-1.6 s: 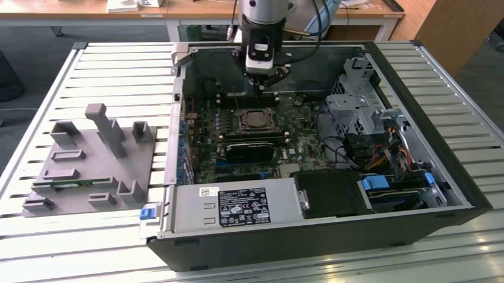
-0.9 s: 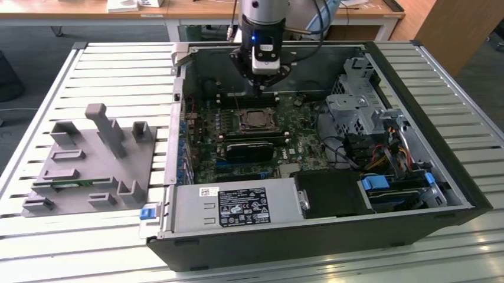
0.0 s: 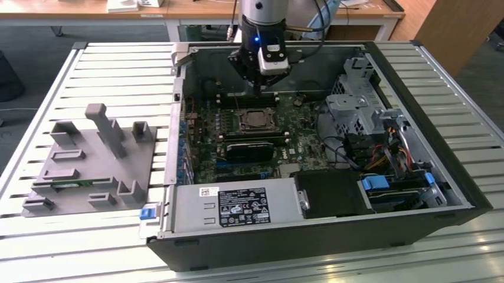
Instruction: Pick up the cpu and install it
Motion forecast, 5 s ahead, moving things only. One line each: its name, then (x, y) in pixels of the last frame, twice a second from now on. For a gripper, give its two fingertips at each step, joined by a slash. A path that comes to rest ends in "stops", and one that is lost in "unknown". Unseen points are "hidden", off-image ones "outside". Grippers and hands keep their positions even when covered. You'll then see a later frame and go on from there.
gripper: (257, 100)/(257, 100) (257, 100)/(257, 100) (257, 100)/(257, 100) (257, 100)/(257, 100) (257, 100)/(256, 100) (257, 101)/(256, 101) (254, 101)/(254, 101) (249, 101)/(249, 101) (244, 101)/(243, 101) (240, 100)/(240, 100) (237, 101)/(237, 101)

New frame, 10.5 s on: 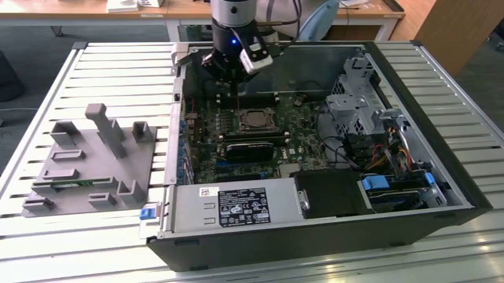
metal CPU socket lever: (238, 100) (238, 100) (240, 100) (242, 100) (245, 100) (248, 101) (249, 101) stops
gripper: (234, 98)/(234, 98) (235, 98)/(234, 98) (235, 98)/(235, 98) (236, 98)/(236, 98) (237, 98)/(237, 98) (239, 98)/(239, 98) (242, 98)/(241, 98) (242, 98)/(241, 98) (244, 100)/(244, 100) stops

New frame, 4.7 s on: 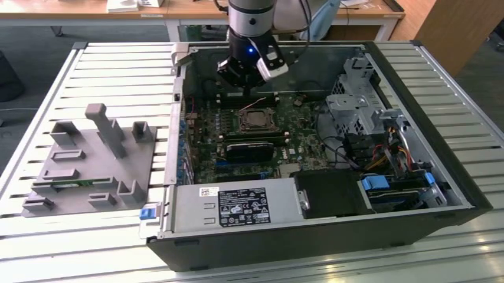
gripper: (246, 102)/(246, 102) (248, 102)/(247, 102) (249, 104)/(249, 104) (250, 106)/(250, 106) (251, 106)/(251, 106) (253, 106)/(253, 106) (255, 106)/(254, 106) (256, 106)/(256, 106) (258, 106)/(258, 106) stops

